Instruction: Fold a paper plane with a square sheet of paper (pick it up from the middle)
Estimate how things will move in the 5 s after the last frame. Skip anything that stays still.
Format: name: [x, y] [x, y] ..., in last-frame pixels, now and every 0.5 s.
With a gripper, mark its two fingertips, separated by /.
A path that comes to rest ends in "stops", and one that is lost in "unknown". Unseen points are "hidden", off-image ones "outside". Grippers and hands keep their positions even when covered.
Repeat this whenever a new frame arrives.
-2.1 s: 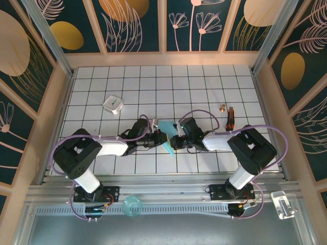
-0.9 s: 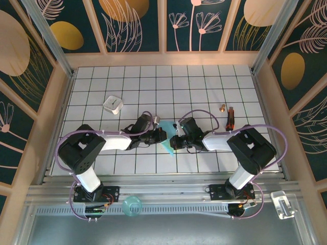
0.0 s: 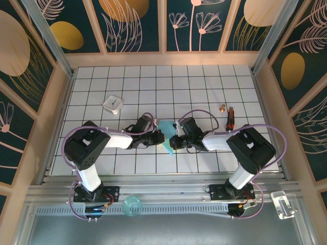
robot's right gripper: [171, 144]/[171, 144] [170, 144]/[171, 144] [174, 146]/[176, 146] [164, 151]/[165, 151] [167, 151]/[167, 151] [168, 152]/[168, 152] [170, 155]/[170, 155] [171, 154]/[171, 154] [165, 150]/[165, 150] [168, 153]/[168, 153] [170, 155]/[170, 155]

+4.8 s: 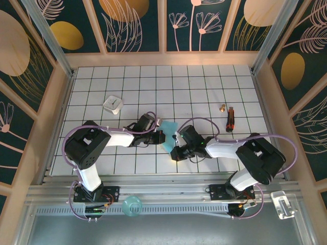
robot's left gripper: [164, 139]/[164, 139] [164, 139]/[164, 139] [164, 139]/[164, 139] [161, 137]/[164, 136] [168, 147]/[168, 147] [169, 147]/[169, 146] [167, 145]/[168, 145] [165, 142]/[165, 142] [163, 140]/[163, 140] [160, 136]/[160, 136] [154, 131]/[156, 130]
robot's right gripper: [172, 157]/[172, 157] [168, 150]/[168, 150] [170, 154]/[170, 154] stops

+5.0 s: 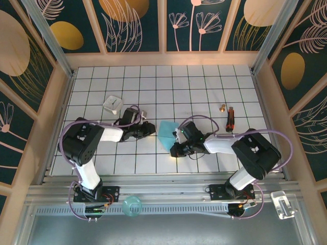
robot's left gripper: [154, 131]/[156, 130] [152, 136]/[156, 134] [155, 139]/[160, 137] [156, 138]/[161, 135] [156, 138]/[161, 136] [156, 139]/[161, 136] [157, 138]/[163, 136] [159, 138]/[164, 135] [160, 138]/[165, 134] [160, 138]/[165, 135] [158, 139]/[163, 136]
robot's right gripper: [171, 154]/[171, 154] [170, 142]/[170, 142] [172, 141]/[172, 141] [173, 142]/[173, 142] [173, 139]/[173, 139] [175, 141]/[175, 141] stops

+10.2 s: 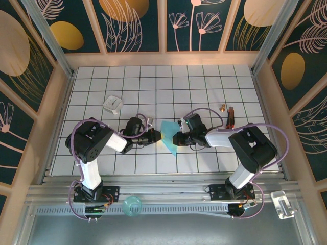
light blue folded paper: [171, 136] [169, 136] [166, 136] [166, 138] [166, 138] [166, 138] [166, 138] [169, 139] [171, 141] [172, 142] [174, 142]
robot's left gripper: [162, 137]/[163, 136] [162, 137]/[162, 137] [161, 136]/[161, 136] [162, 135]/[162, 135] [161, 137]/[161, 137] [161, 137]/[161, 137] [161, 137]/[161, 137] [161, 137]/[161, 137] [157, 132]/[160, 129] [160, 139]/[162, 137] [166, 141]/[167, 140]
robot's right gripper: [173, 141]/[174, 141] [169, 138]/[174, 137] [167, 145]/[174, 143] [167, 145]/[173, 142] [169, 144]/[172, 142] [169, 144]/[172, 142] [168, 143]/[170, 142] [169, 143]/[169, 143] [175, 146]/[175, 146] [177, 148]/[177, 148] [179, 148]/[179, 148]

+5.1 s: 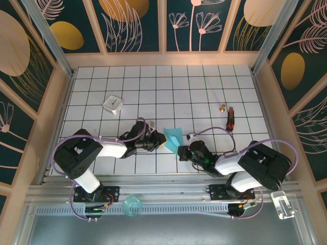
robot's left gripper: [166, 141]/[167, 140] [167, 141]/[168, 141] [167, 142]/[168, 142] [167, 143]/[167, 143] [165, 139]/[168, 137] [170, 134]/[171, 133] [172, 140]/[172, 139] stops
robot's right gripper: [179, 148]/[179, 148] [180, 148]/[180, 148] [178, 148]/[178, 148] [178, 148]/[178, 148] [179, 148]/[179, 148] [179, 147]/[180, 147] [178, 143]/[180, 144] [177, 141]/[179, 141] [178, 140]/[179, 140] [178, 141]/[179, 141] [180, 142]/[180, 142]

